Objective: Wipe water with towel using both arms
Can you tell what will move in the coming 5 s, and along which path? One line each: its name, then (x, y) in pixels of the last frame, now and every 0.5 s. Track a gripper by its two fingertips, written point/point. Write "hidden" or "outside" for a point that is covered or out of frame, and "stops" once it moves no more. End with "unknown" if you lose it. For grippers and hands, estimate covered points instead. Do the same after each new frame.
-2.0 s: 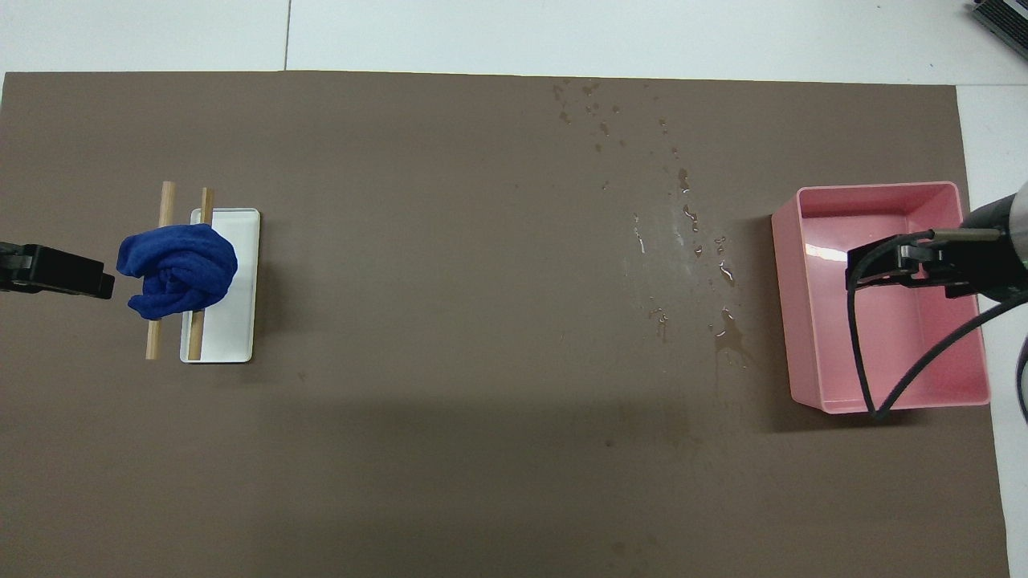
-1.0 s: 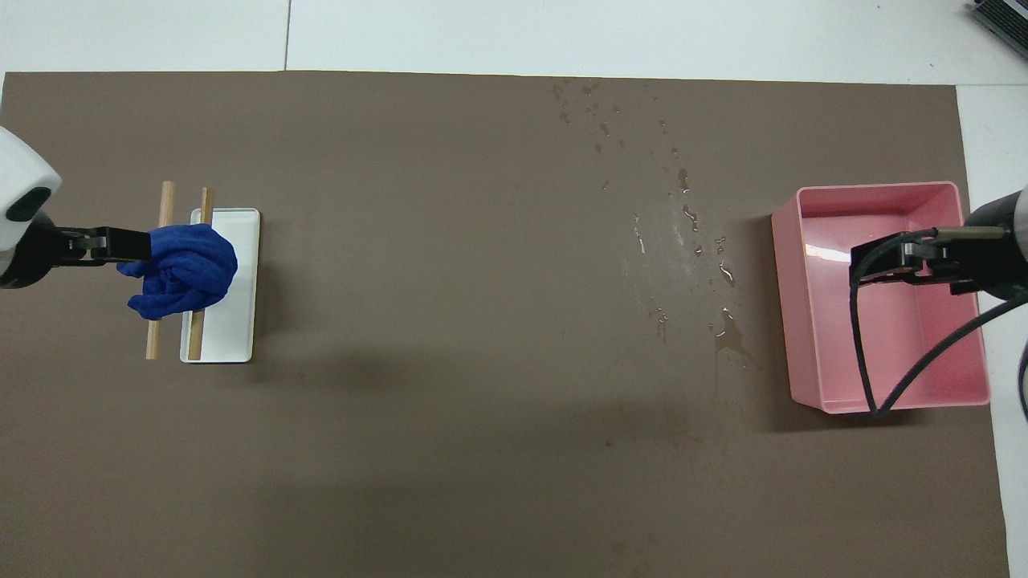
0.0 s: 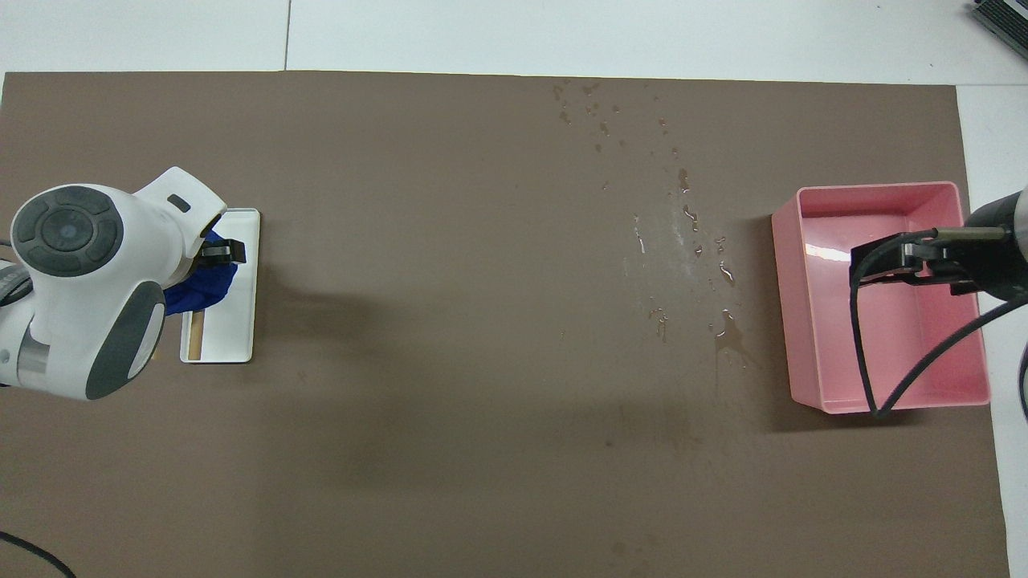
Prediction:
blue towel: (178, 270) (187, 269) (237, 251) (353, 231) (477, 236) (534, 249) (540, 257) (542, 260) (538, 259) (569, 242) (671, 218)
robot's left gripper: (214, 259)/(160, 264) (197, 261)/(180, 263) (223, 220)/(211, 227) (320, 201)/(316, 218) (462, 200)/(462, 219) (510, 222)/(510, 241) (525, 238)/(524, 256) (518, 238)/(518, 256) (518, 238)/(518, 257) (481, 204)/(471, 273) (365, 196)/(313, 254)
robot's right gripper: (952, 284)/(856, 277) (951, 284)/(856, 277) (951, 285)/(855, 279) (858, 297)/(774, 261) (713, 298)/(658, 225) (611, 307)/(571, 223) (578, 276)/(545, 192) (563, 251)/(549, 217) (561, 243)/(553, 224) (605, 224)/(595, 207) (716, 200)/(702, 192)

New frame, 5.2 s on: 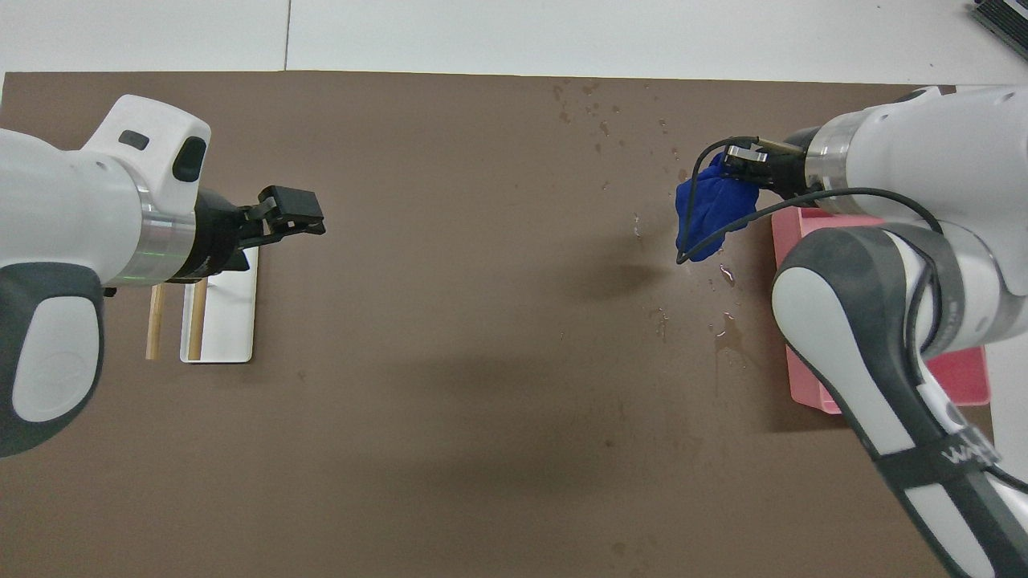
blue towel: (715, 207) (686, 153) (681, 161) (686, 172) (701, 208) (718, 256) (731, 307) (742, 367) (759, 419) (802, 428) (881, 388)
pink plastic bin: (882, 297) (882, 297) (882, 297) (882, 297) (882, 297) (887, 298) (894, 300) (898, 304) stops
robot's left gripper: (310, 225)/(241, 258) (182, 263)/(95, 264) (158, 271)/(68, 265) stops
robot's right gripper: (737, 173)/(723, 168) (705, 117)/(693, 114) (684, 155)/(673, 153) (695, 176)/(683, 174) (726, 232)/(714, 229) (741, 280)/(729, 277) (753, 327)/(741, 324) (763, 399)/(750, 395) (785, 443)/(772, 439) (833, 436)/(817, 431) (930, 376)/(912, 373)

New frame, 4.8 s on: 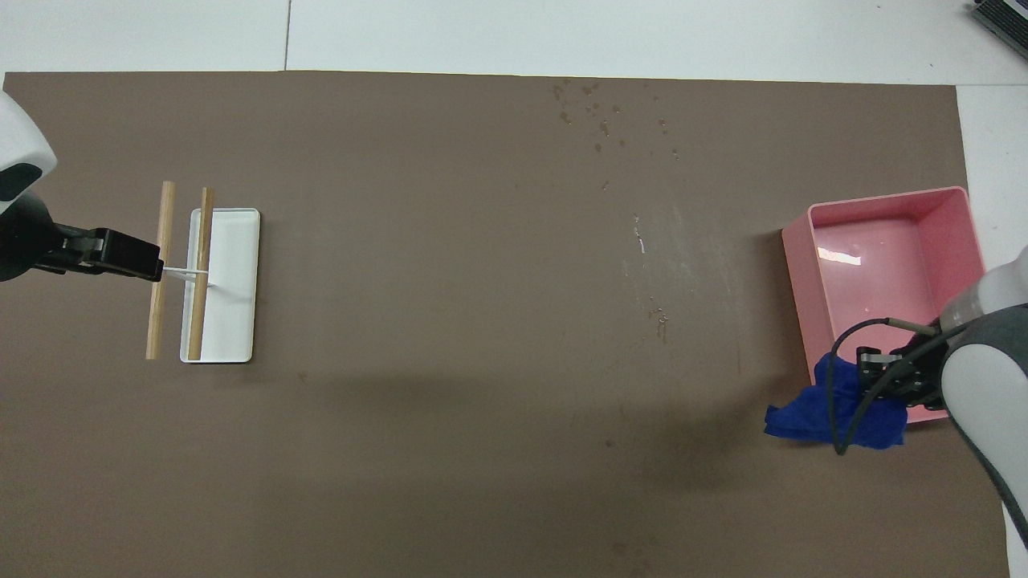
blue towel: (840, 409) (935, 360) (921, 346) (895, 340) (866, 340) stops
robot's right gripper: (875, 408)/(858, 403) (992, 346)/(974, 345) (979, 329)/(963, 327) (974, 326)/(923, 317) (980, 296)/(897, 286) (917, 258)/(824, 249) (933, 238)/(838, 228) (947, 263)/(852, 256) (934, 289)/(842, 282) (941, 294)/(850, 285) (941, 278)/(850, 273)

